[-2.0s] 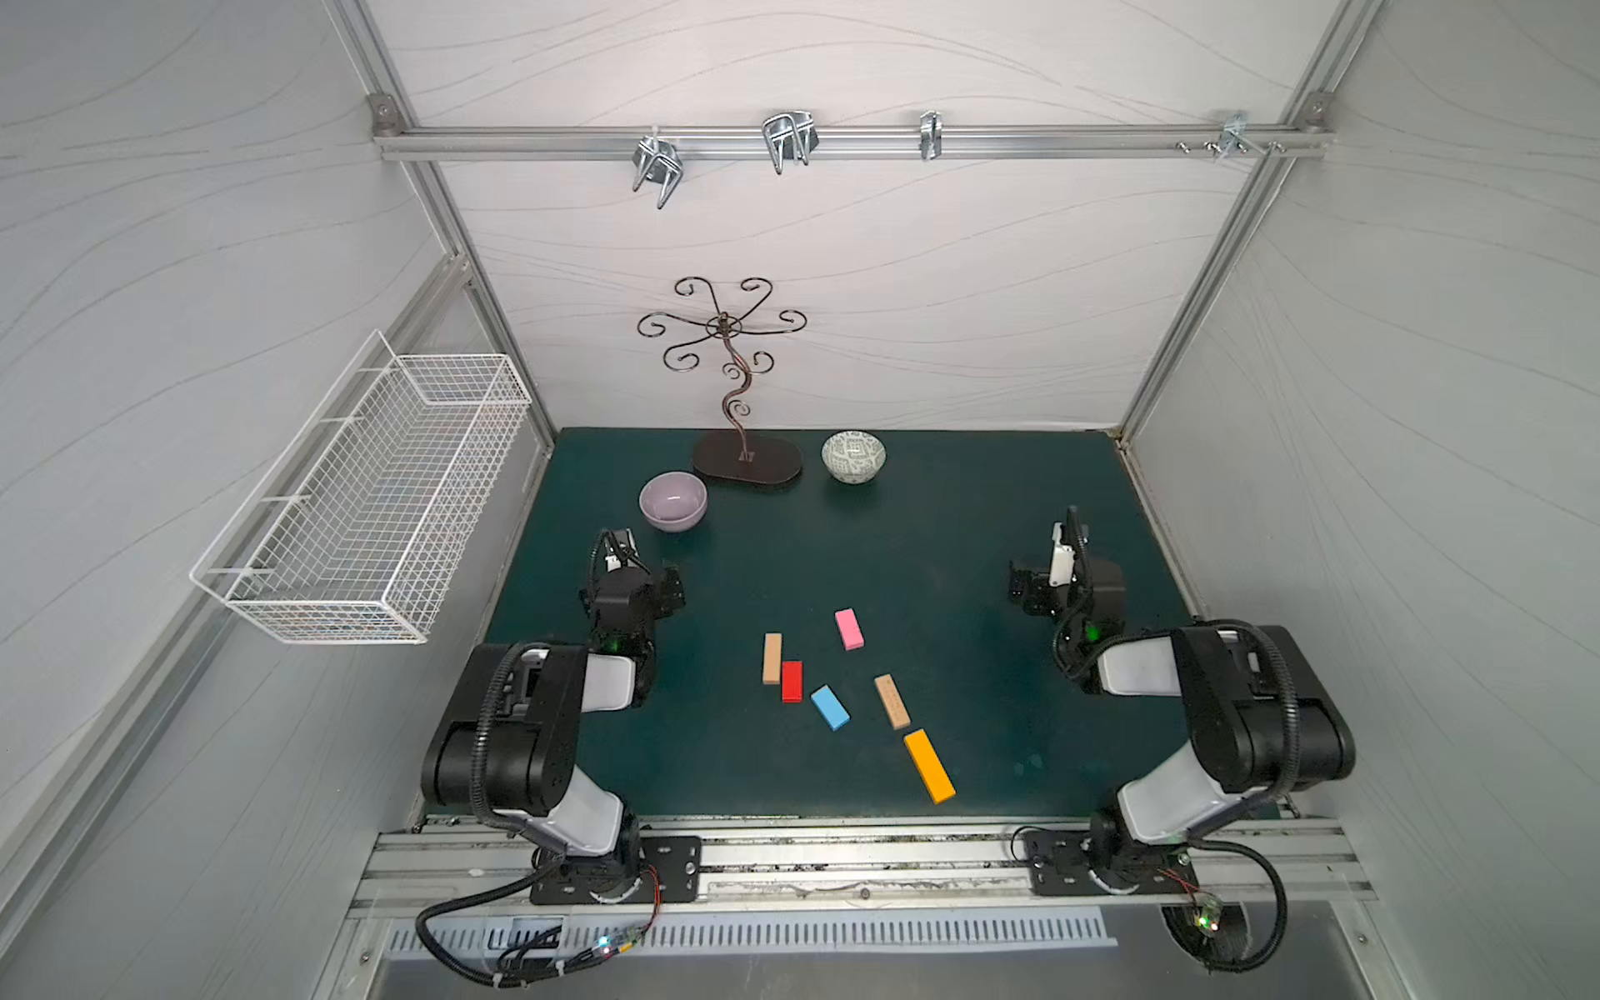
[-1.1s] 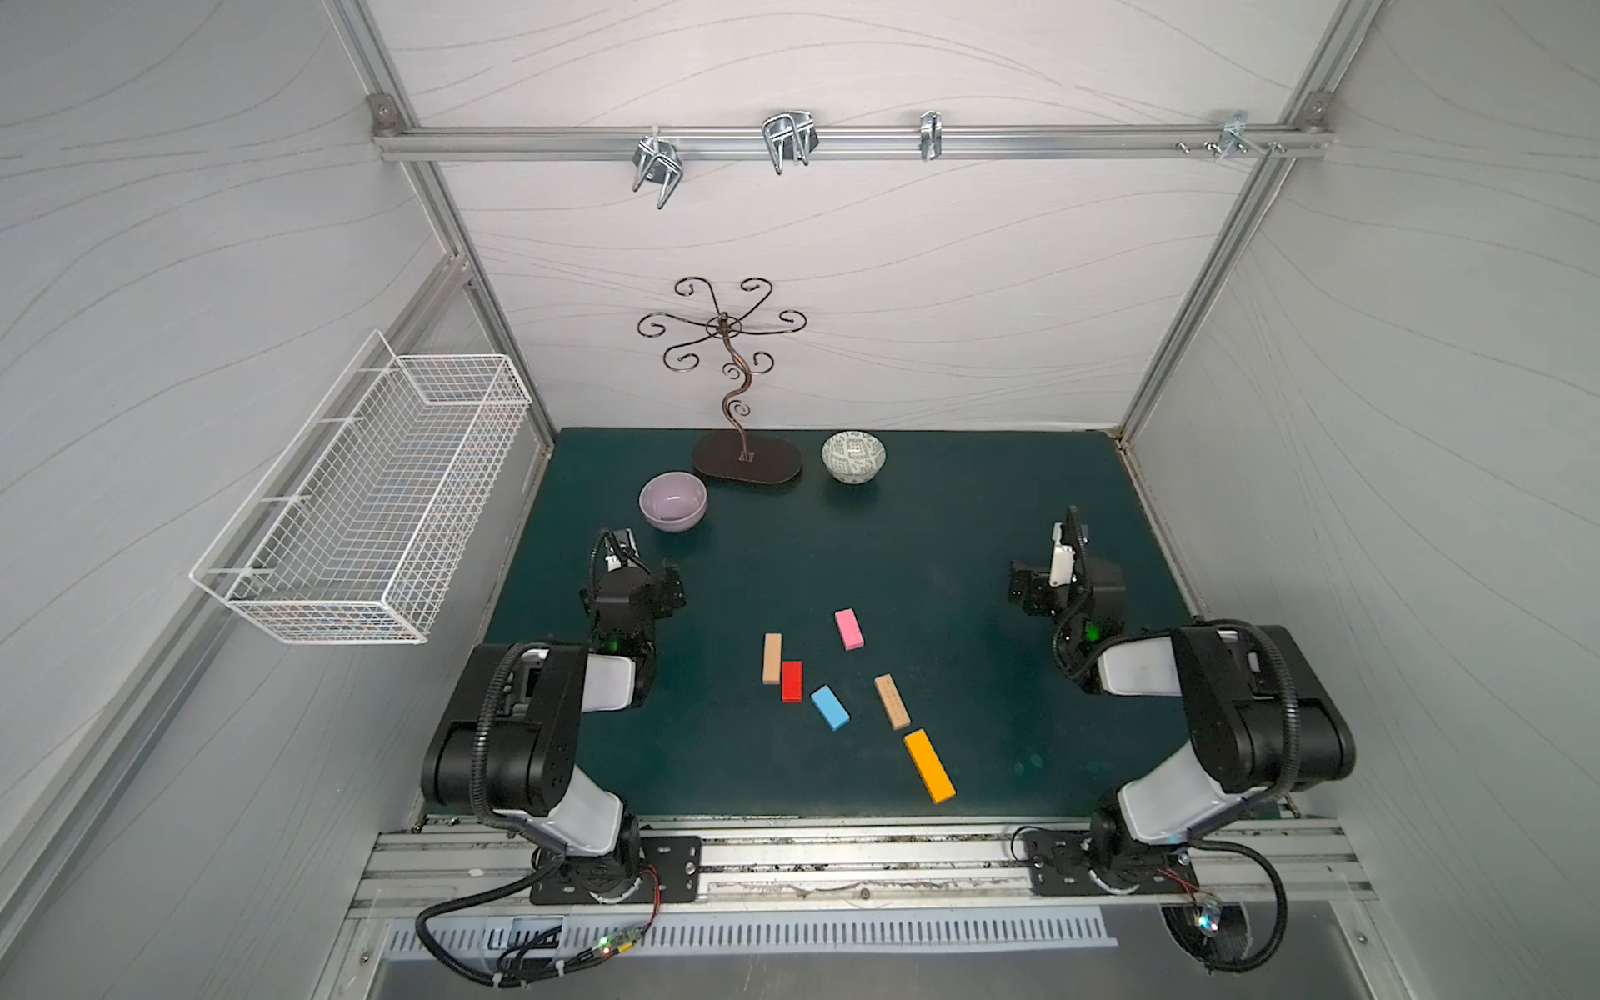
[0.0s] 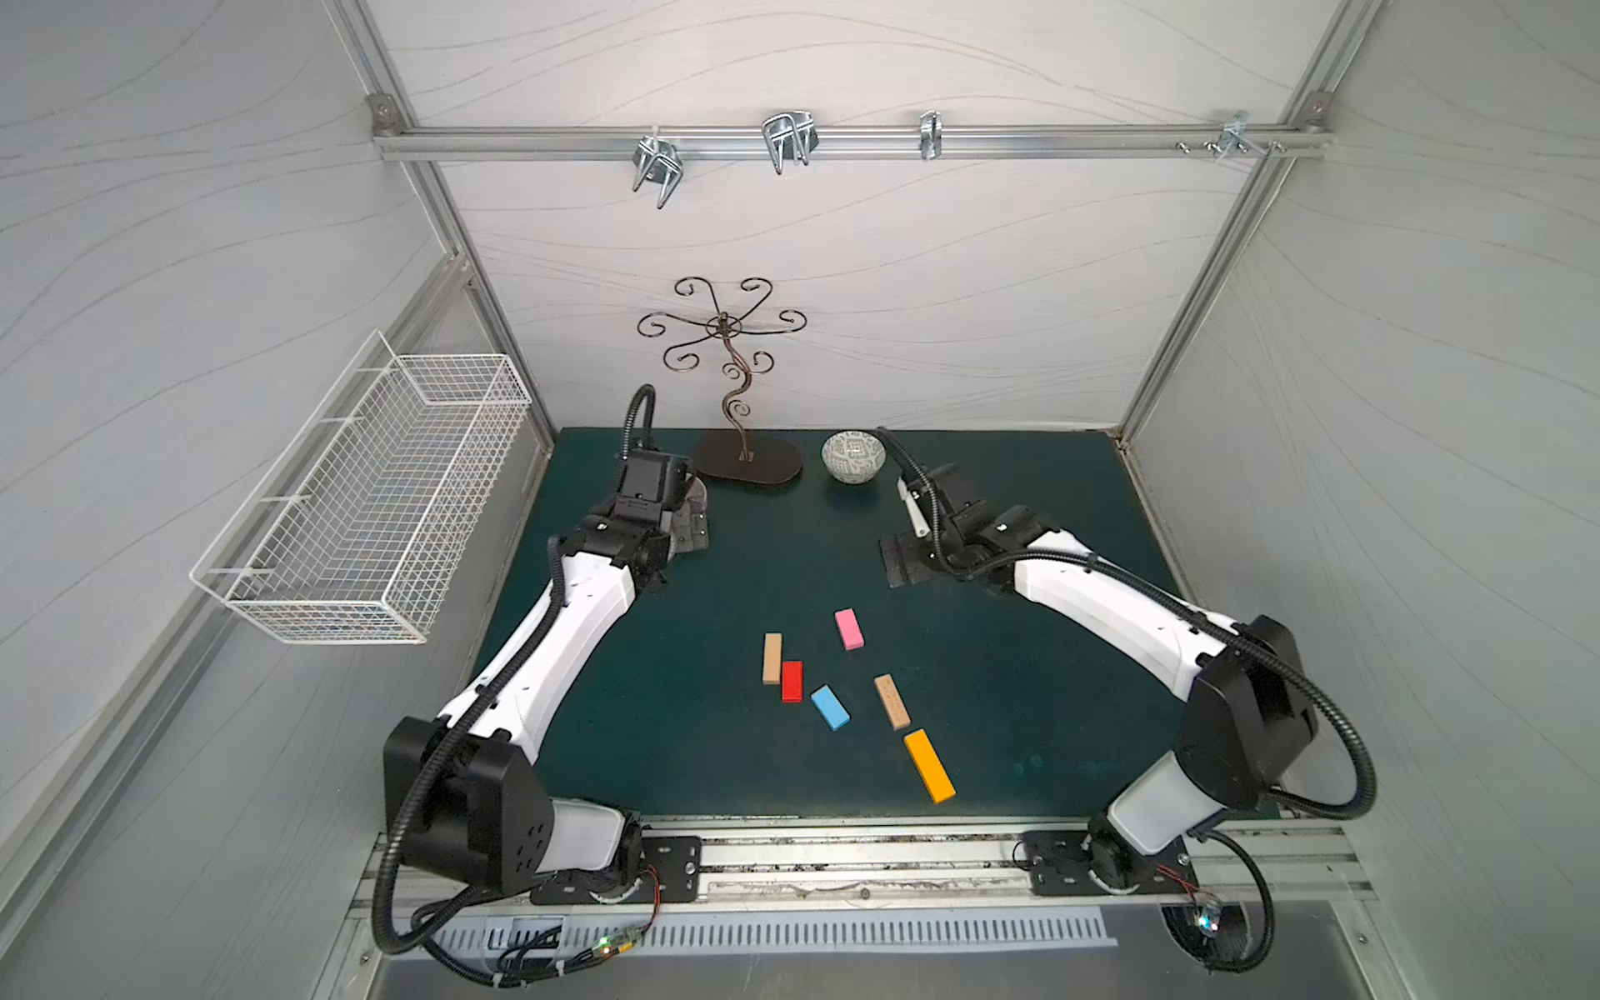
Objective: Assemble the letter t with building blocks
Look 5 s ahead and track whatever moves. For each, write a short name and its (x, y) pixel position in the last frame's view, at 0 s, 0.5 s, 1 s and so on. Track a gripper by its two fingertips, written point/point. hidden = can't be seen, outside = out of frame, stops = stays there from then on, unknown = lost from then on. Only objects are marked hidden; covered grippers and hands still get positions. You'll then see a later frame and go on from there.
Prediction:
pink block: (848, 627) (848, 627) (848, 628) (849, 629) (852, 626) (860, 603) (869, 581) (869, 575) (862, 579) stops
left gripper: (663, 490)/(697, 490) (657, 532)/(692, 532) (659, 535)/(694, 535) (661, 538)/(696, 538) (663, 540)/(697, 540) (663, 540)/(697, 540) (663, 540)/(697, 540) (668, 544)/(702, 544) (676, 550)/(711, 550) (697, 574)/(733, 574) (759, 662)/(796, 662)
right gripper: (897, 495)/(930, 487) (848, 607)/(883, 597) (844, 614)/(875, 606) (840, 620)/(868, 614) (839, 620)/(864, 616) (848, 597)/(873, 595) (857, 574)/(882, 573) (856, 568)/(882, 567) (850, 573)/(877, 572) (856, 574)/(891, 572) (943, 559)/(981, 559)

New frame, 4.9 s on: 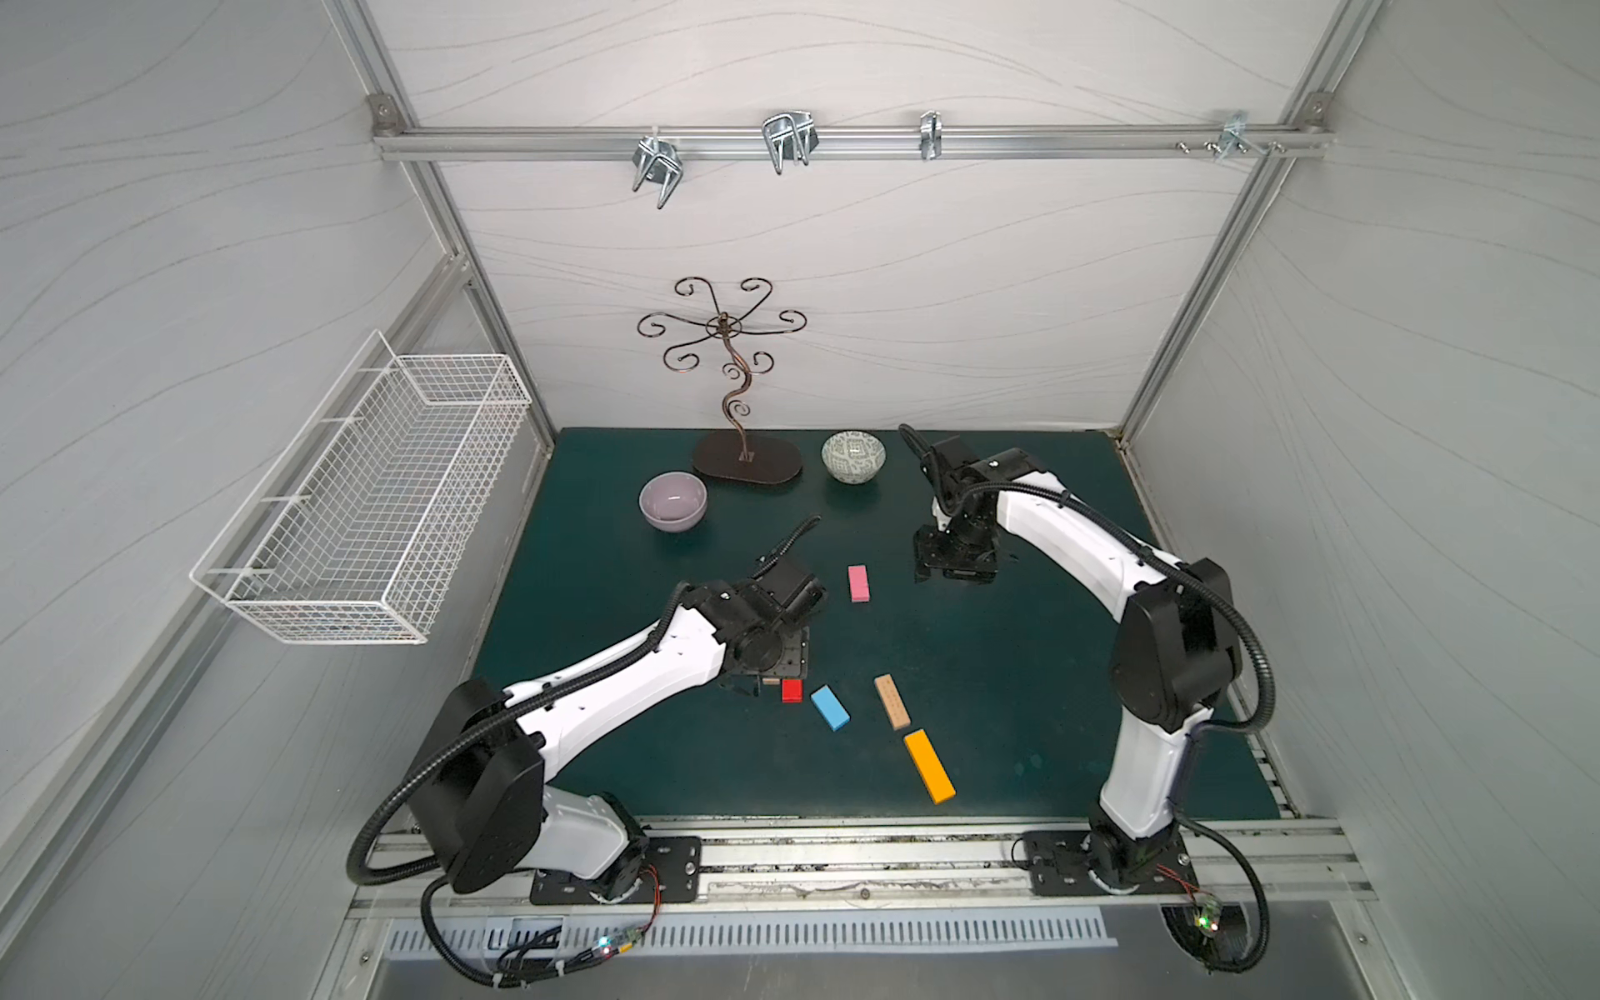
red block: (792, 680) hidden hidden (792, 680) (792, 680) (792, 680) (824, 651) (850, 630) (856, 622) stops
left gripper: (755, 657)/(792, 657) (775, 680)/(810, 680) (776, 680)/(809, 680) (777, 680)/(808, 680) (779, 678)/(805, 678) (780, 677)/(805, 677) (812, 647)/(836, 647) (837, 625)/(862, 625) (844, 617)/(869, 617) stops
right gripper: (937, 555)/(975, 555) (968, 575)/(1005, 575) (962, 578)/(999, 578) (956, 582)/(994, 582) (953, 582)/(991, 582) (958, 580)/(996, 580) (977, 571)/(1014, 574) stops

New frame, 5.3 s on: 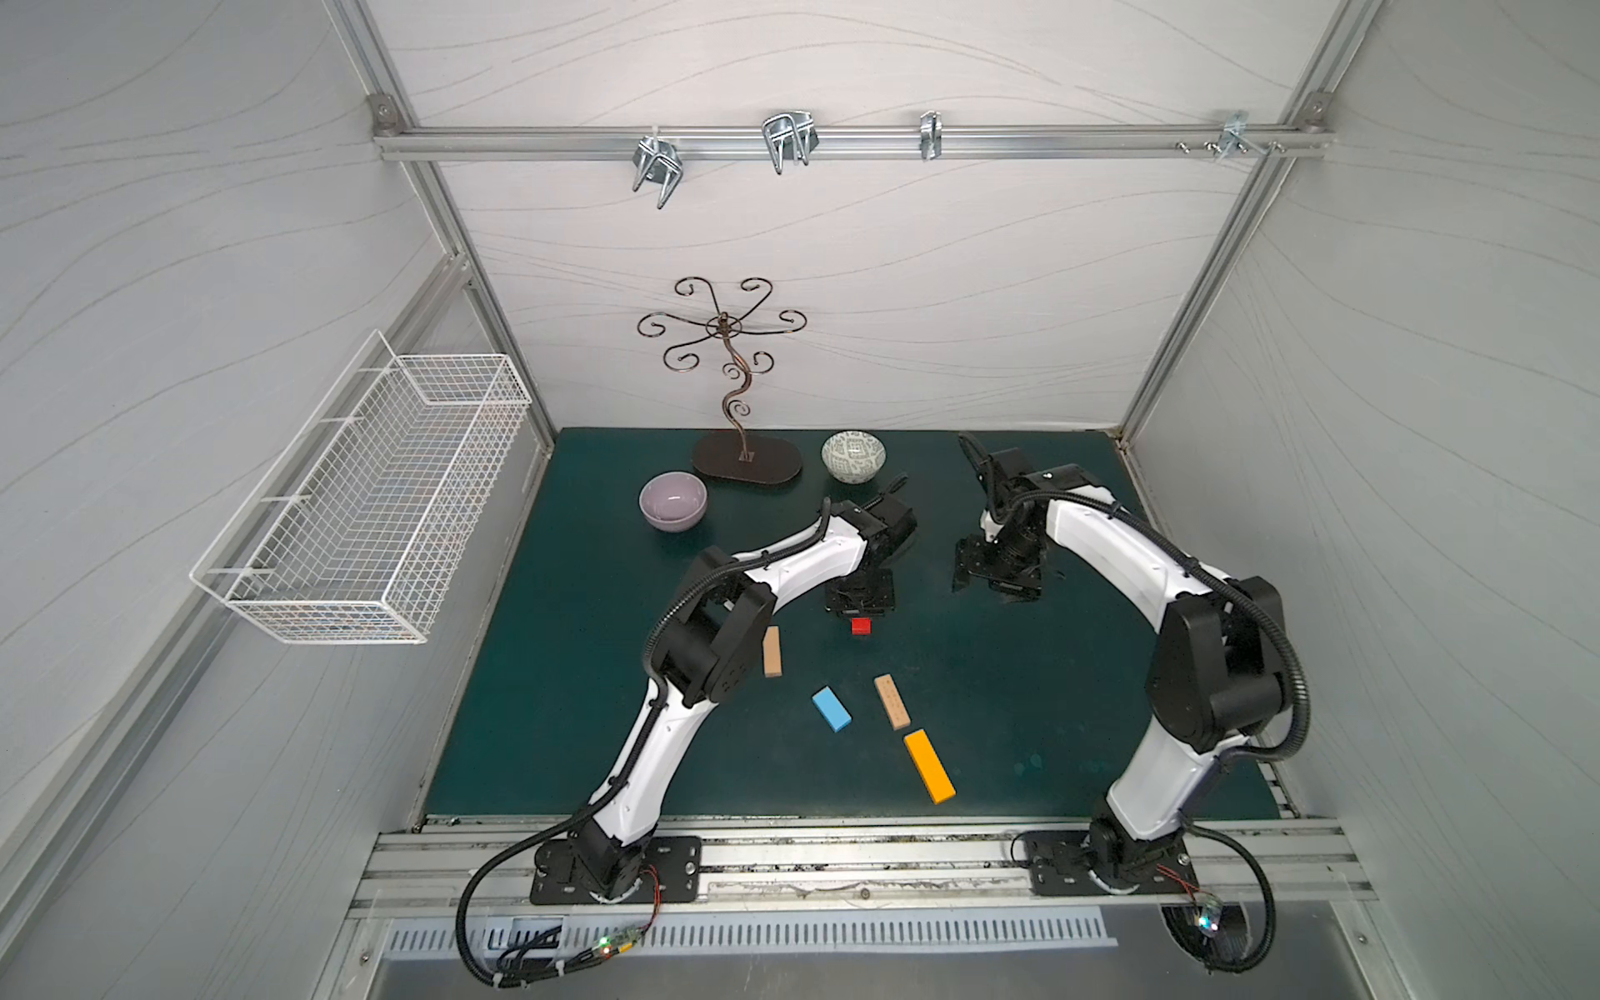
left gripper: (848, 610)/(872, 610) (846, 609)/(874, 609) (807, 587)/(843, 587) (749, 587)/(787, 587) (759, 600)/(796, 600) (815, 607)/(852, 607) (825, 612)/(860, 612) (834, 611)/(859, 611) (839, 606)/(865, 606) stops
right gripper: (977, 570)/(1015, 575) (975, 572)/(1012, 576) (945, 592)/(982, 590) (910, 631)/(948, 623) (927, 631)/(964, 627) (975, 600)/(1012, 605) stops

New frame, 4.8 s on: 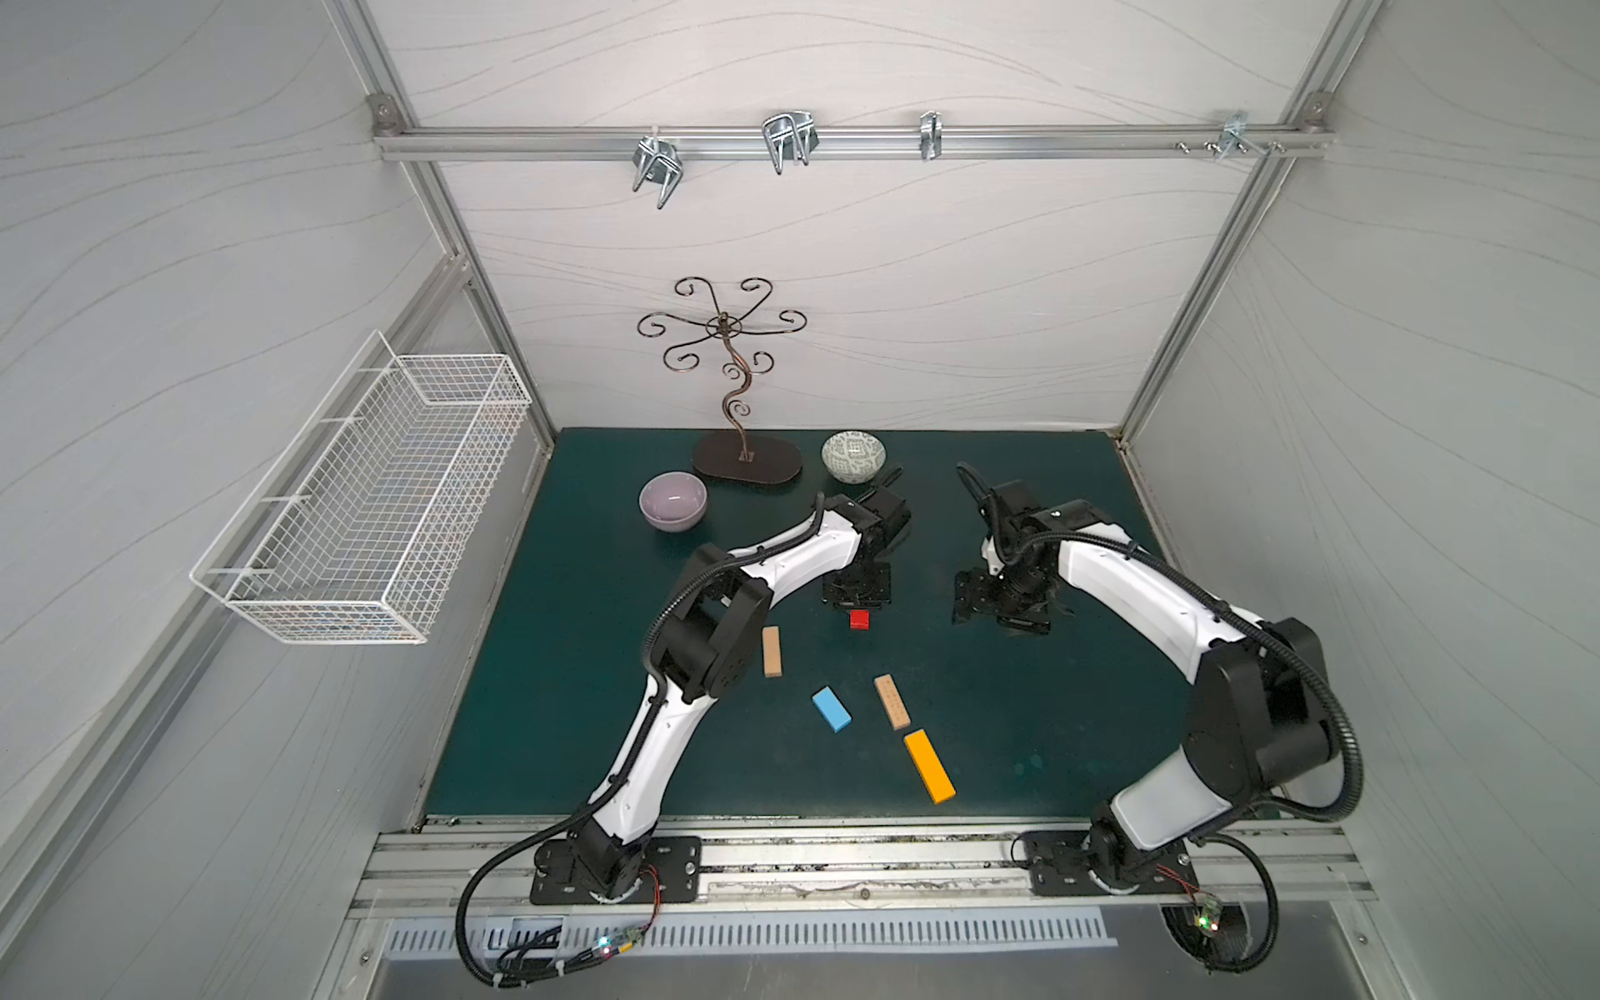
plain wooden block: (770, 650) (770, 650) (770, 650) (770, 650) (770, 650) (770, 650) (770, 652) (779, 587) (796, 585) (801, 585) (812, 583)
left gripper: (848, 602)/(872, 602) (845, 602)/(875, 602) (840, 600)/(875, 600) (778, 596)/(813, 596) (740, 637)/(775, 637) (750, 647)/(785, 645) (757, 647)/(780, 645) (771, 578)/(789, 587) (791, 575)/(803, 590) (798, 575)/(803, 592) (807, 573)/(808, 592)

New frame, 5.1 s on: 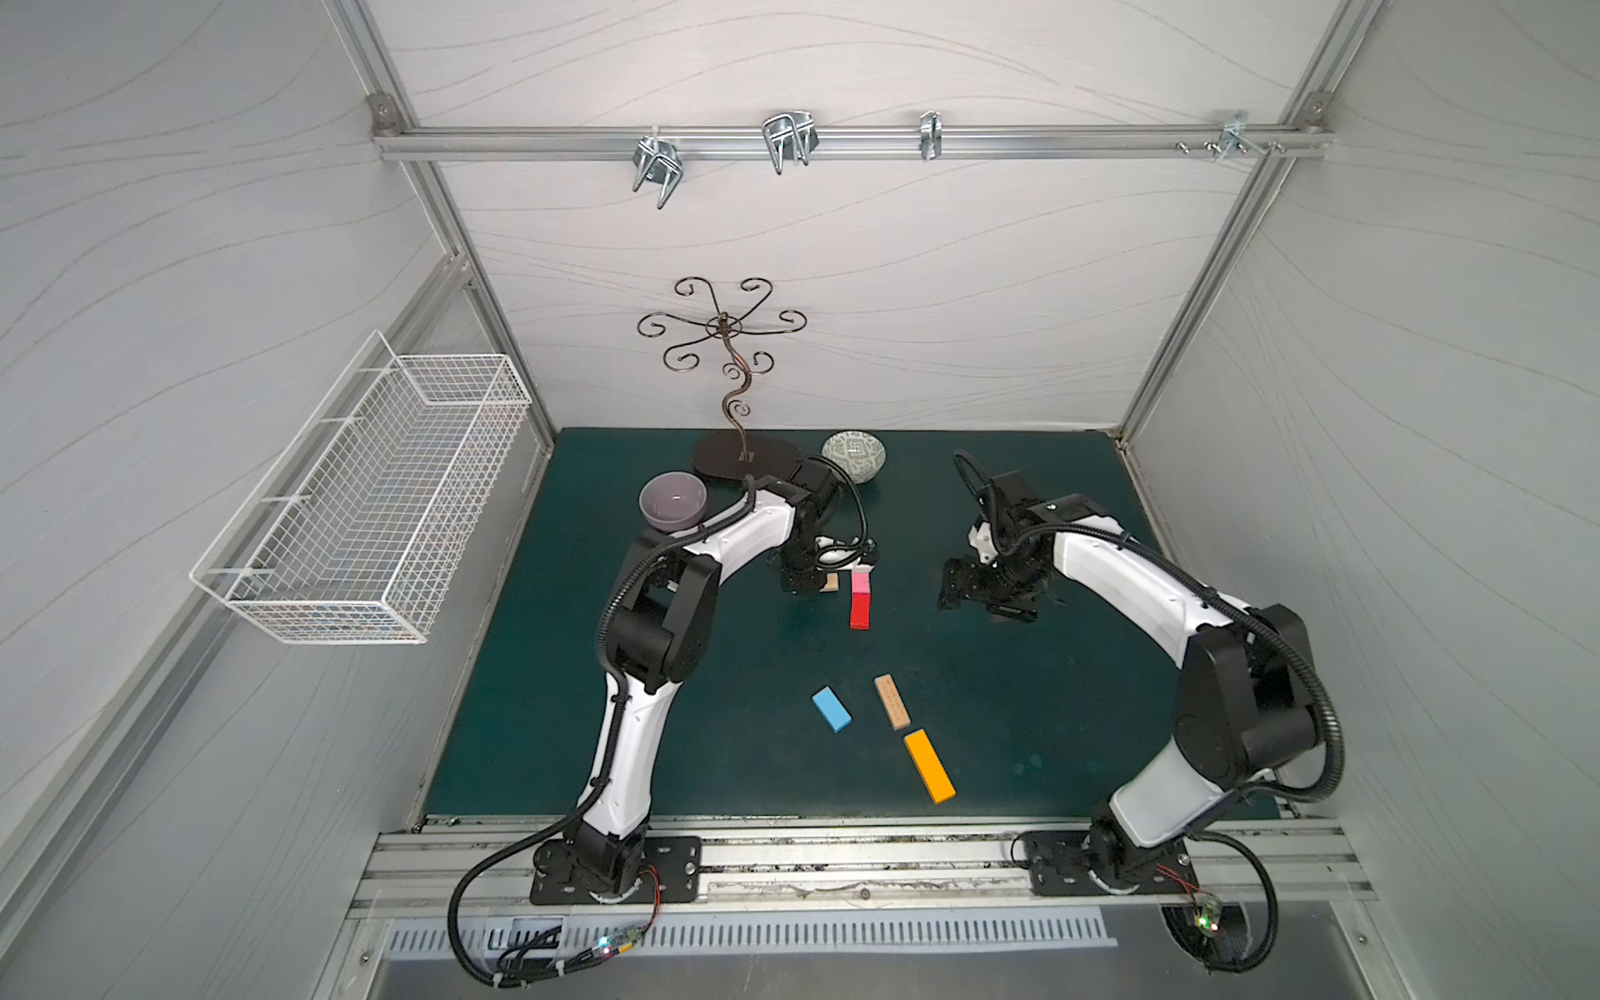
plain wooden block: (892, 700) (892, 700) (892, 700) (892, 700) (892, 700) (892, 700) (893, 700) (896, 700) (902, 667) (907, 571) (904, 571)
left gripper: (810, 572)/(810, 592) (815, 575)/(815, 595) (823, 575)/(823, 597) (818, 565)/(826, 587) (812, 555)/(830, 577) (704, 520)/(734, 532) (680, 518)/(712, 525) stops
right gripper: (972, 587)/(1008, 595) (972, 590)/(1008, 597) (972, 592)/(1008, 600) (945, 612)/(980, 611) (917, 632)/(952, 623) (888, 680)/(923, 668) (878, 702)/(909, 690) (884, 700)/(906, 690) (891, 668)/(911, 657) (903, 579)/(916, 563) (906, 581)/(910, 562)

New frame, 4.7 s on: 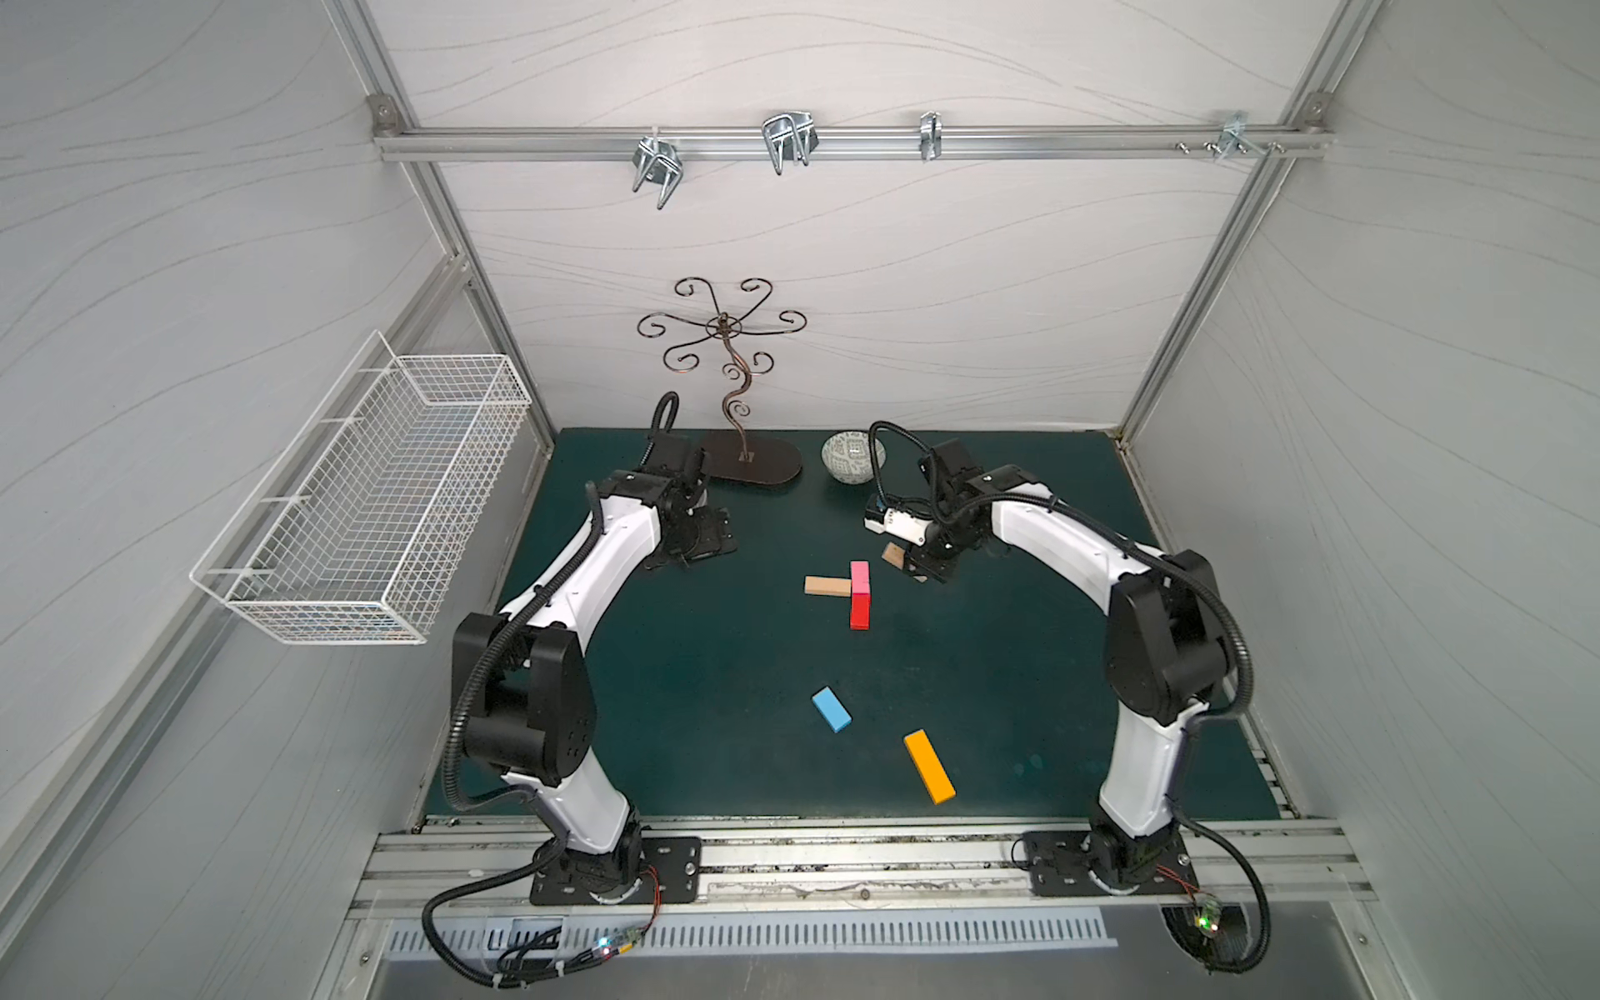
plain wooden block: (905, 560) (903, 580) (895, 585) stops
left gripper: (683, 525)/(715, 532) (685, 532)/(717, 540) (688, 535)/(720, 542) (688, 535)/(720, 542) (688, 535)/(720, 542) (688, 535)/(720, 542) (688, 535)/(720, 542) (688, 535)/(720, 542) (706, 556)/(741, 559) (762, 655)/(797, 649) (797, 694)/(830, 682)
right gripper: (905, 570)/(912, 552) (908, 590)/(908, 570) (900, 595)/(900, 575) (900, 597)/(900, 578) (897, 597)/(897, 580) (892, 597)/(892, 577) (892, 600)/(892, 575) (892, 591)/(892, 564) (913, 558)/(928, 535) (952, 533)/(983, 521) (990, 514)/(1024, 507)

